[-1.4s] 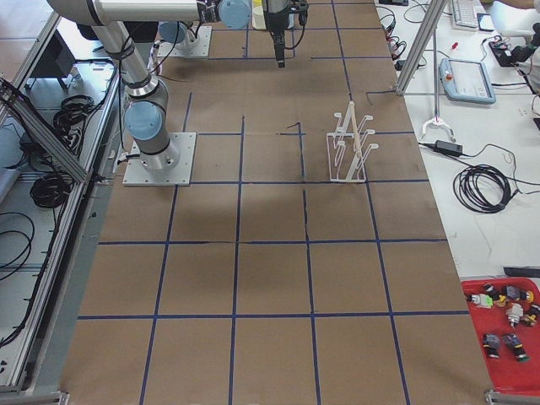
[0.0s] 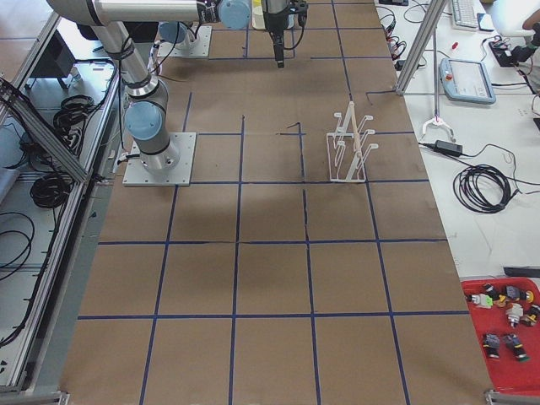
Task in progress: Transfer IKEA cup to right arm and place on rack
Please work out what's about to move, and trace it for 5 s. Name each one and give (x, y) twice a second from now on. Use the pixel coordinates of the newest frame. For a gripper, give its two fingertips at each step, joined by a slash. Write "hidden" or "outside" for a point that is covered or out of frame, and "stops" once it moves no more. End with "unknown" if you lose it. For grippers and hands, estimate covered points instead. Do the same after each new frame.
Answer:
robot's left gripper: outside outside outside outside outside (288, 3)/(289, 12) (285, 12)/(286, 21) (285, 13)/(286, 22) (287, 17)/(287, 20) (291, 11)/(291, 11) outside
robot's right gripper: (281, 51)/(281, 67) (281, 50)/(281, 66) (281, 50)/(281, 67) (281, 50)/(281, 67) (282, 51)/(282, 67) (281, 52)/(282, 68) (281, 52)/(281, 68) (285, 50)/(286, 68) (295, 45)/(295, 65) (300, 34)/(301, 57) (303, 23)/(300, 48)

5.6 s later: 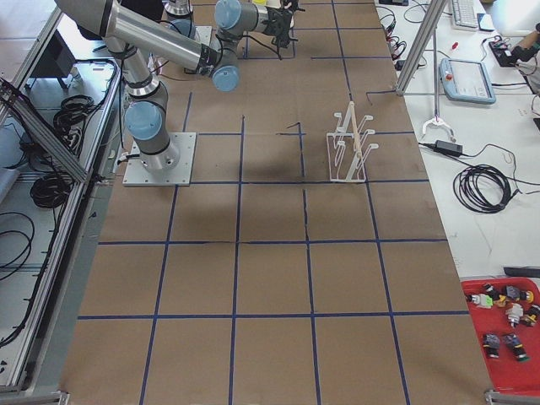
light blue cup: hidden (331, 1) (324, 5) (314, 10) (300, 17) (296, 20) stops
robot's left gripper: outside outside outside (303, 9)/(302, 9) (288, 17)/(287, 17) stops
robot's right gripper: (304, 13)/(297, 39) (301, 21)/(291, 44) (296, 27)/(284, 46) (296, 25)/(283, 42) (301, 20)/(287, 38) (303, 20)/(290, 38) (307, 19)/(293, 37) (311, 17)/(297, 35) (311, 16)/(297, 34) stops

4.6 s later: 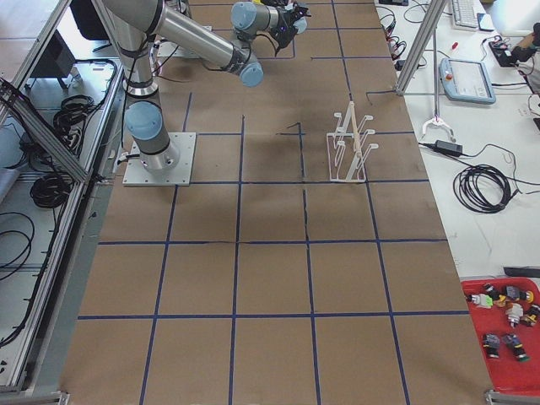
light blue cup: (296, 20) (296, 20) (297, 20) (302, 21) (306, 23) (330, 34) (347, 48) (362, 61) (381, 85) (378, 96) (376, 105)
robot's left gripper: (287, 17)/(286, 17) (288, 17)/(287, 17) (293, 16)/(284, 16) (302, 5)/(286, 5) outside (309, 6)/(309, 10) outside/(303, 6) outside outside outside outside
robot's right gripper: (310, 16)/(297, 33) (309, 18)/(300, 30) (309, 19)/(300, 30) (309, 19)/(300, 30) (315, 22)/(307, 34) (338, 26)/(333, 42) (358, 48)/(358, 64) (381, 57)/(384, 71) (393, 77)/(398, 88) (389, 92)/(393, 104) (387, 97)/(391, 108)

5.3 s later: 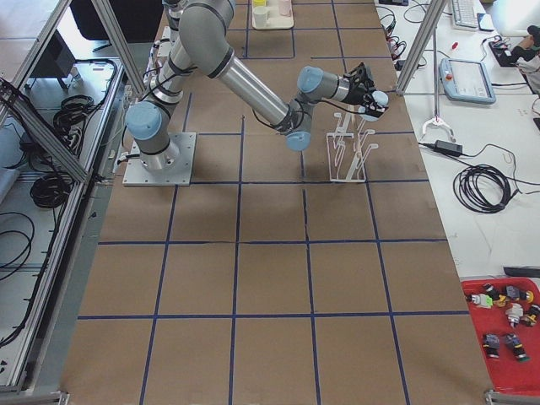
light blue cup: (375, 106) (372, 112) (369, 119) (366, 124) stops
robot's left gripper: outside/(257, 1) (259, 6)/(259, 16) (260, 12)/(260, 22) (261, 14)/(261, 23) (261, 19)/(261, 22) (266, 11)/(266, 11) outside outside outside outside outside
robot's right gripper: (384, 98)/(388, 110) (380, 100)/(384, 113) (379, 95)/(384, 113) (377, 72)/(384, 91) (360, 38)/(367, 57) (328, 17)/(332, 40) (314, 13)/(313, 40) (309, 23)/(304, 48) (310, 29)/(301, 52) (310, 32)/(301, 53) (311, 36)/(300, 56)

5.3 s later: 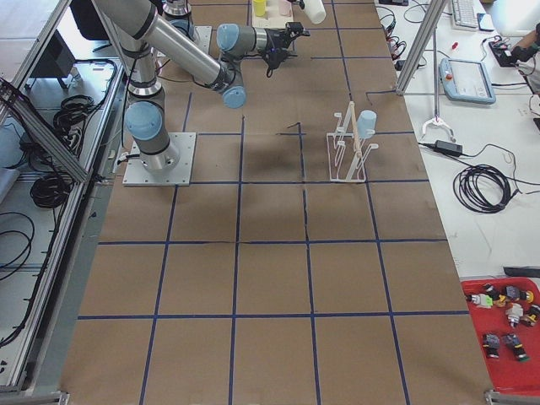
white cup: (314, 8) (309, 12) (305, 16) (304, 18) (304, 19) (304, 20) (304, 20) (304, 20) (310, 23) (320, 26) (343, 41)
robot's left gripper: (306, 8)/(306, 8) (297, 17)/(296, 17) (295, 18)/(295, 18) (295, 18)/(295, 18) (295, 18)/(295, 18) (295, 18)/(295, 18) (295, 17)/(295, 18) (299, 16)/(292, 17) (306, 9)/(287, 13) outside/(297, 3) outside/(317, 2)
robot's right gripper: (310, 36)/(298, 54) (305, 34)/(293, 51) (305, 23)/(293, 40) (307, 19)/(294, 36) (313, 16)/(300, 33) (317, 15)/(304, 32) (316, 18)/(306, 31) (316, 17)/(306, 30) (317, 18)/(307, 30) (332, 21)/(324, 35) (355, 31)/(349, 49)

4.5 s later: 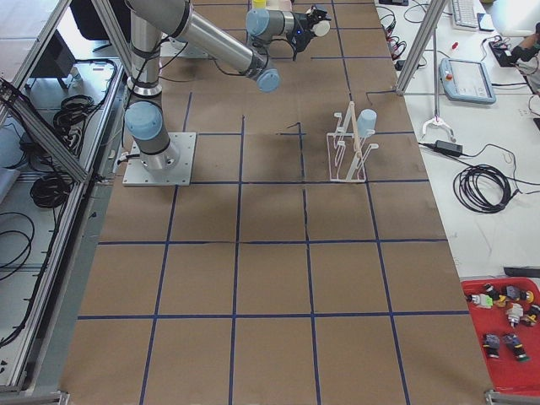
white cup: (318, 25) (342, 39) (357, 62) (372, 86) (378, 105) (382, 123) (384, 138) (378, 145) (373, 149) (370, 153) (370, 154)
robot's left gripper: outside/(296, 2) outside/(315, 3) outside/(318, 7) outside/(296, 1) outside stops
robot's right gripper: (331, 21)/(322, 34) (354, 30)/(348, 48) (372, 56)/(367, 75) (387, 82)/(385, 99) (396, 108)/(396, 122) (396, 127)/(397, 140) (394, 130)/(395, 144) (388, 133)/(388, 147) (388, 125)/(388, 144) (389, 119)/(390, 138) (382, 103)/(383, 122)

